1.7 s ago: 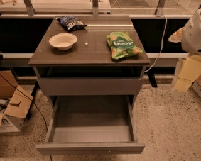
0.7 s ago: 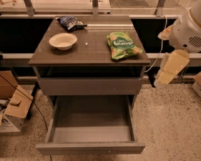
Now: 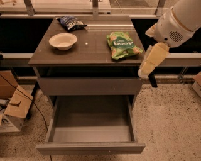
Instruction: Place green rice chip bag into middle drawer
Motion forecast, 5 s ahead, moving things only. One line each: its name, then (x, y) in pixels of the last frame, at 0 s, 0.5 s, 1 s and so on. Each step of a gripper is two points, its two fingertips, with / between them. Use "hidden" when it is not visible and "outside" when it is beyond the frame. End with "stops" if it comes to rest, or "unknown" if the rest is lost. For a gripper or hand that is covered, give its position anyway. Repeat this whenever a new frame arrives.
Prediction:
robot gripper: (142, 75)/(147, 33) (137, 70)/(144, 31) (132, 65)/(143, 28) (125, 60)/(143, 27) (118, 53)/(141, 28) (113, 49)/(136, 28) (110, 47)/(133, 28) (109, 47)/(131, 30) (108, 47)/(130, 31) (108, 48)/(129, 32) (108, 50)/(128, 35)

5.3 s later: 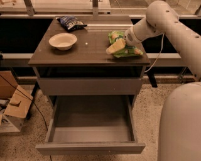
green rice chip bag: (124, 45) (120, 45) (119, 44) (119, 43) (121, 44) (125, 47) (127, 58) (120, 76) (112, 90) (106, 95) (101, 98)
robot gripper: (108, 52)/(127, 37) (110, 50)/(120, 41) (113, 46)/(118, 40) (116, 41)/(119, 36) (122, 40)/(124, 36) (128, 42)/(130, 37) (131, 53)/(133, 46) (122, 70)/(124, 64) (114, 84)/(116, 79) (108, 89)/(110, 85) (103, 92)/(105, 88)

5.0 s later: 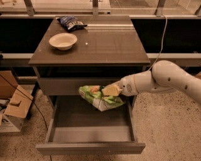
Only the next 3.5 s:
green rice chip bag: (101, 98) (99, 101) (98, 105) (97, 107) (96, 109) (100, 114) (103, 119) (104, 125)
robot gripper: (103, 92)/(105, 88) (100, 95)/(102, 92) (99, 99)/(101, 96) (99, 102)/(101, 99) (97, 103)/(99, 100) (101, 108)/(103, 105) (104, 114)/(106, 111) (105, 119)/(106, 116)

